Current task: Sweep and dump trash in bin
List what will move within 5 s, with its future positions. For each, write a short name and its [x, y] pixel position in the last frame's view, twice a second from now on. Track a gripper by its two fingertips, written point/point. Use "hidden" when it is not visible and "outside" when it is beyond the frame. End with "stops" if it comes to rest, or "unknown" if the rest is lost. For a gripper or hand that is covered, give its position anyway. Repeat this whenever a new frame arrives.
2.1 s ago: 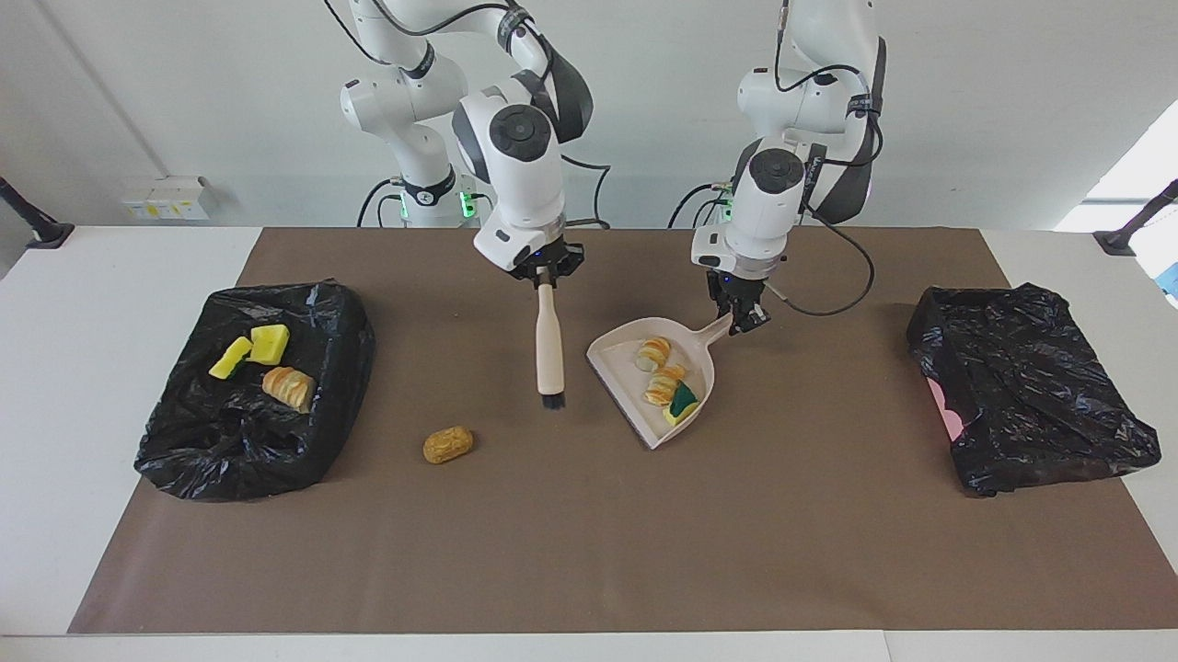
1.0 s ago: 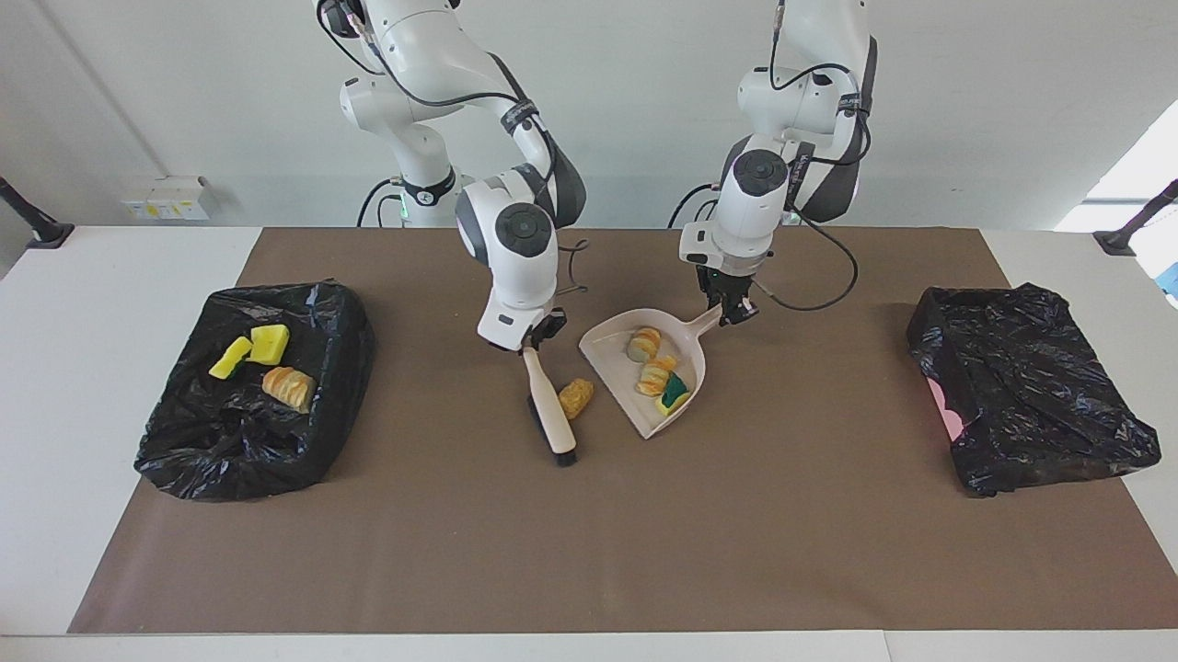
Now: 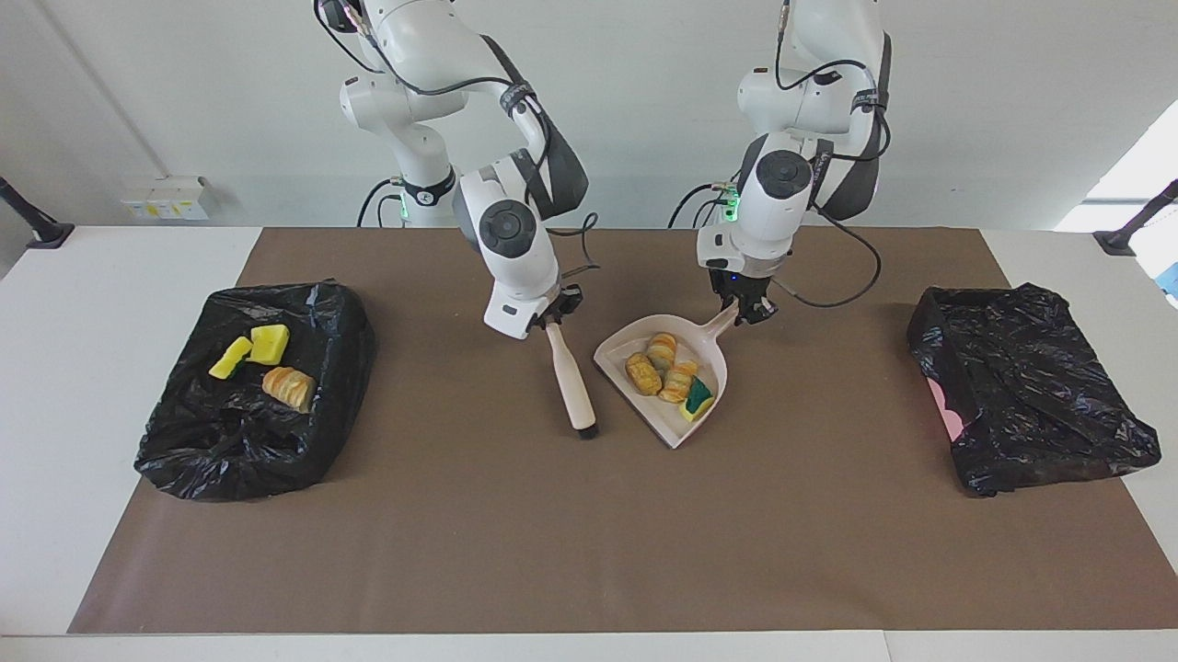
beige hand brush: [569, 377] [568, 354] [600, 323] [628, 299] [634, 288] stops
pale pink dustpan: [665, 373] [714, 378] [783, 374] [964, 352] [1083, 328] [1132, 328] [1144, 336] [1167, 330] [1144, 324] [1001, 366] [856, 405]
brown oval bread roll: [642, 373] [692, 382] [759, 381] [934, 357] [1049, 336] [1078, 339] [1048, 369] [1034, 363] [1033, 362] hidden [1033, 362]
small round pastry: [661, 349] [702, 354] [761, 350] [925, 330] [1046, 311] [1093, 313] [1071, 326] [1001, 332] [990, 333] hidden [990, 333]
striped croissant: [679, 381] [729, 386] [798, 381] [979, 358] [1104, 338] [1139, 343] [1079, 365] [1019, 385] [1010, 388] hidden hidden
yellow and green sponge: [696, 399] [753, 403] [828, 396] [1014, 373] [1144, 354] [1176, 354] [1161, 364] [1053, 385] [1036, 388] hidden [1036, 388]
robot's left gripper: [726, 312]/[737, 323] [768, 317]/[783, 326] [870, 279]/[888, 287] [996, 264]/[1017, 271] [1130, 241]/[1155, 248] outside outside outside outside [1052, 260]/[1078, 268] [838, 302]/[860, 306]
robot's right gripper: [547, 325]/[560, 321] [550, 300]/[563, 298] [609, 256]/[621, 255] [625, 253]/[637, 253] [608, 246]/[644, 247] [562, 250]/[612, 244] [498, 265]/[555, 254] [397, 275]/[462, 267] [288, 271]/[359, 272] [248, 243]/[320, 247] [251, 241]/[320, 245]

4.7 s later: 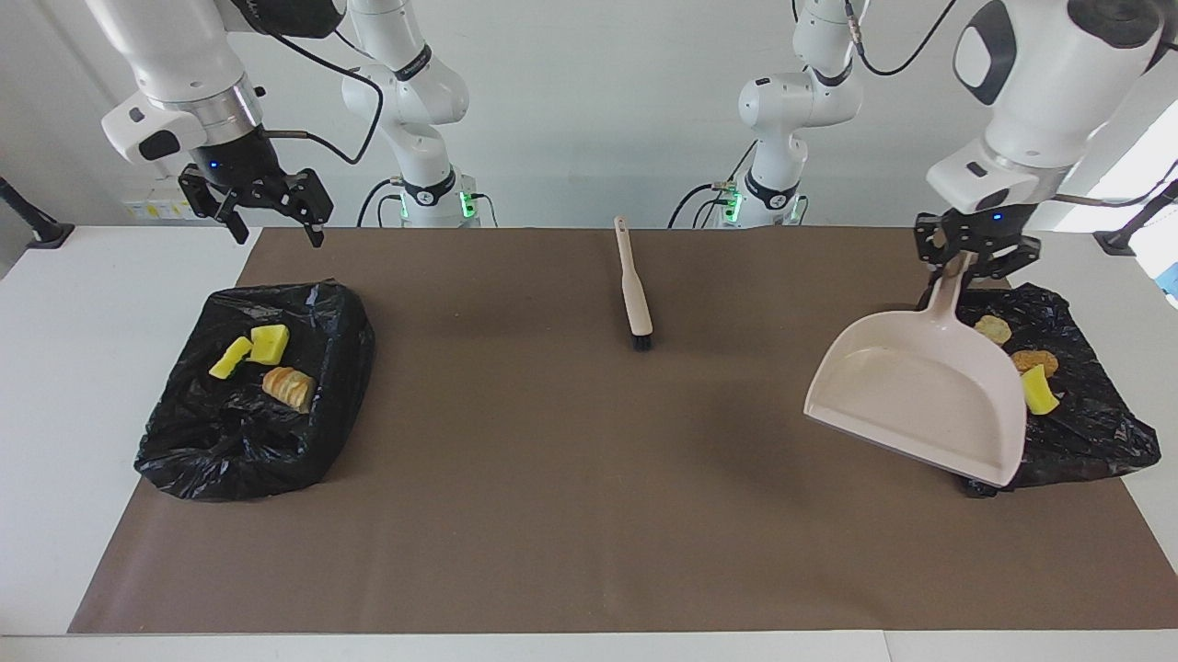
pale pink dustpan: [920, 386] [797, 423] [777, 430] [625, 456] [617, 461] stops
robot's left gripper: [937, 281]/[961, 287] [767, 325]/[788, 327] [649, 366]/[667, 368] [624, 367]/[641, 370] [612, 373]/[629, 375] [618, 369]/[668, 370] [710, 357]/[762, 352] [801, 325]/[856, 328] [859, 282]/[920, 285] [882, 225]/[948, 227] [888, 217]/[954, 222]

